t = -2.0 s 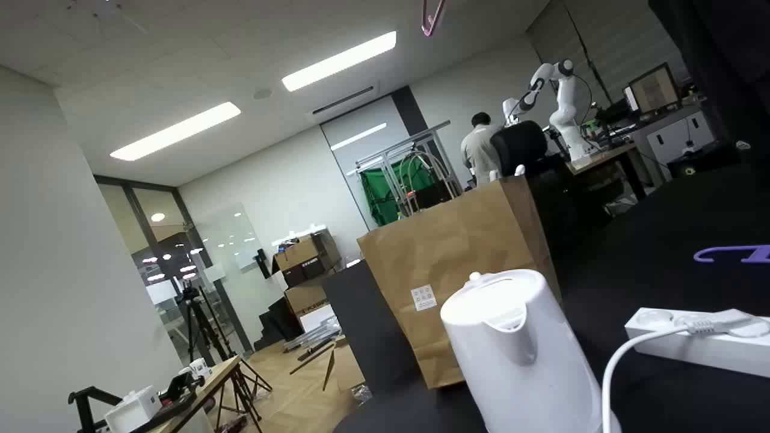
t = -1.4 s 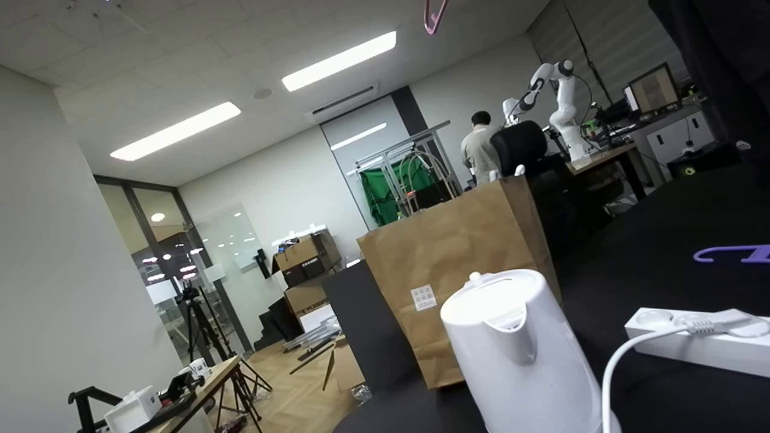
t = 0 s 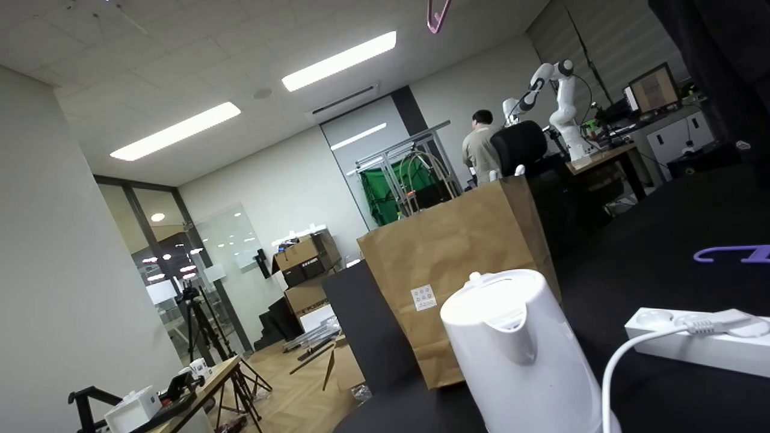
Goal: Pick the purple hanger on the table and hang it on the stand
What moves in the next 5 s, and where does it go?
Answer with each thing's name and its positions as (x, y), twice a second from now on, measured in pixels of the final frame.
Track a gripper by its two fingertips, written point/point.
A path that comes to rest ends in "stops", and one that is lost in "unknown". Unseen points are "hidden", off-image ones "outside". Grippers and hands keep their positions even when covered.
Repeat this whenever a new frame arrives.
purple hanger: (756, 254) (756, 254) (756, 254) (756, 254) (756, 254) (756, 254) (756, 254) (754, 254) (748, 256) (742, 258) (716, 242)
robot gripper: outside outside outside (728, 158)/(769, 144) (740, 203)/(769, 192) (745, 216)/(769, 212) (747, 252)/(769, 260) (737, 278)/(769, 282) (747, 276)/(769, 279) (756, 275)/(769, 277) (734, 246)/(758, 253)

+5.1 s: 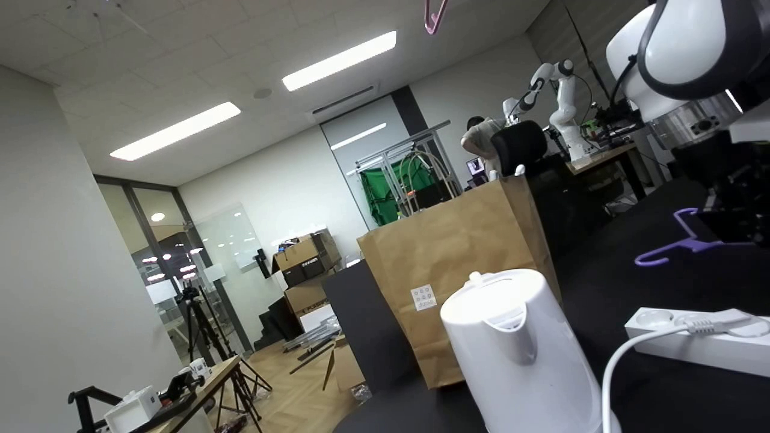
purple hanger: (712, 239) (687, 195) (676, 178) (677, 178) (677, 178) (643, 153) (596, 119) (578, 87) (570, 57) (563, 29) (556, 21)
robot gripper: (730, 242)/(757, 249) (707, 195)/(716, 202) (715, 162)/(719, 168) (721, 160)/(724, 166) (722, 160)/(725, 166) (669, 138)/(674, 143) (598, 109)/(604, 113) (572, 78)/(579, 81) (562, 46)/(570, 49) (553, 17)/(562, 19) (553, 17)/(562, 19)

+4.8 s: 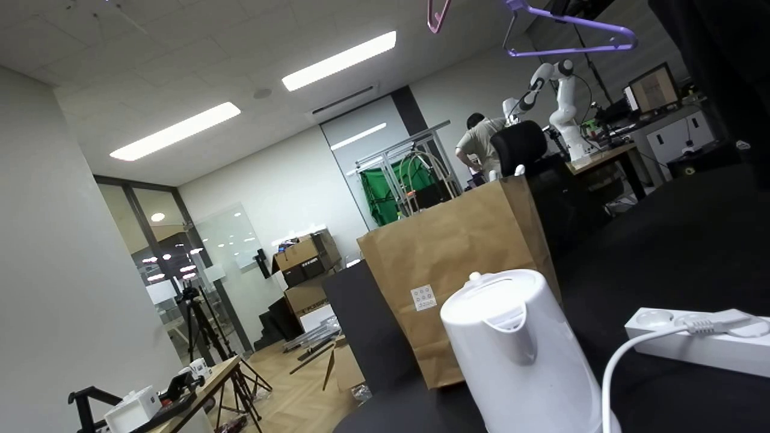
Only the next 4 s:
purple hanger: (563, 29) (546, 11) hidden hidden hidden (431, 5) (437, 5) (447, 6) (456, 7)

